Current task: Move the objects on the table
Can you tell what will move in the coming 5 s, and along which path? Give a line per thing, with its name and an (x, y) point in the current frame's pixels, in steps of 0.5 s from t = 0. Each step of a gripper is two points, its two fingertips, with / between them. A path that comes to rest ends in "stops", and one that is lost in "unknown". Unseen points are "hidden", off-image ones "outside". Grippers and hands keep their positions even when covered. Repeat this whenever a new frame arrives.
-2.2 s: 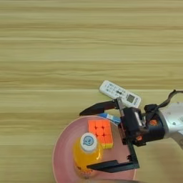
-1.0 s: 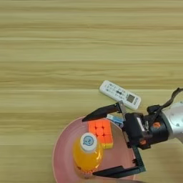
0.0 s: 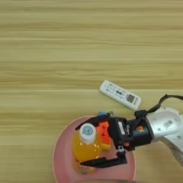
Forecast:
orange juice bottle: (87, 149) (108, 118) (129, 87) (150, 55) (151, 58) (153, 58) stops
black robot gripper: (75, 129)/(80, 164) (102, 102)/(100, 127) (128, 74)/(120, 90) (154, 46)/(140, 53) (156, 49)/(141, 56) (160, 47)/(139, 58) (164, 39)/(141, 51) (152, 23)/(129, 42) (133, 23)/(114, 51) (101, 80)/(98, 118) (94, 106)/(95, 144)

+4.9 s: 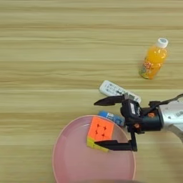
Rubik's cube: (100, 134) (100, 133) (99, 134) (97, 130) (96, 116) (94, 102) (93, 91) (92, 90) (94, 87) (95, 86) (95, 86)
black robot gripper: (94, 104)/(94, 143) (93, 113)/(95, 151) (94, 117)/(96, 148) (94, 115)/(95, 141) (94, 103)/(92, 125) (95, 90)/(89, 109) (96, 80)/(87, 98) (101, 78)/(89, 101) (109, 74)/(96, 96) (115, 76)/(102, 97) (120, 75)/(106, 95)

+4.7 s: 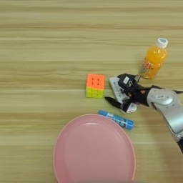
white remote control: (123, 95) (124, 94) (128, 90) (128, 88) (126, 88) (123, 71) (111, 85) (98, 129) (91, 141) (88, 143) (87, 144)
black robot gripper: (118, 76)/(104, 97) (121, 74)/(107, 94) (127, 74)/(113, 92) (127, 77)/(114, 92) (124, 80)/(113, 92) (121, 64)/(109, 76) (107, 76)/(98, 96) (93, 118)/(90, 144) (87, 130)/(85, 156) (83, 125)/(82, 155) (88, 97)/(83, 127)

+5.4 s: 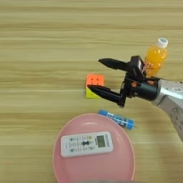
Rubik's cube: (95, 86) (95, 86) (95, 86) (93, 85) (90, 85) (90, 81) (102, 78) (118, 80) (122, 88) (126, 95) (128, 99)
black robot gripper: (98, 61)/(87, 86) (100, 67)/(87, 89) (101, 73)/(87, 93) (100, 76)/(87, 94) (99, 79)/(87, 95) (100, 79)/(88, 92) (111, 76)/(100, 90) (128, 73)/(117, 89) (134, 66)/(123, 84) (141, 59)/(128, 78) (163, 34)/(148, 49)

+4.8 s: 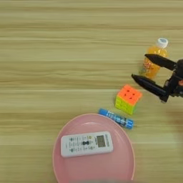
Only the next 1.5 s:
black robot gripper: (145, 55)/(132, 75) (173, 24)/(153, 36) (171, 29)/(147, 38) (167, 36)/(143, 42)

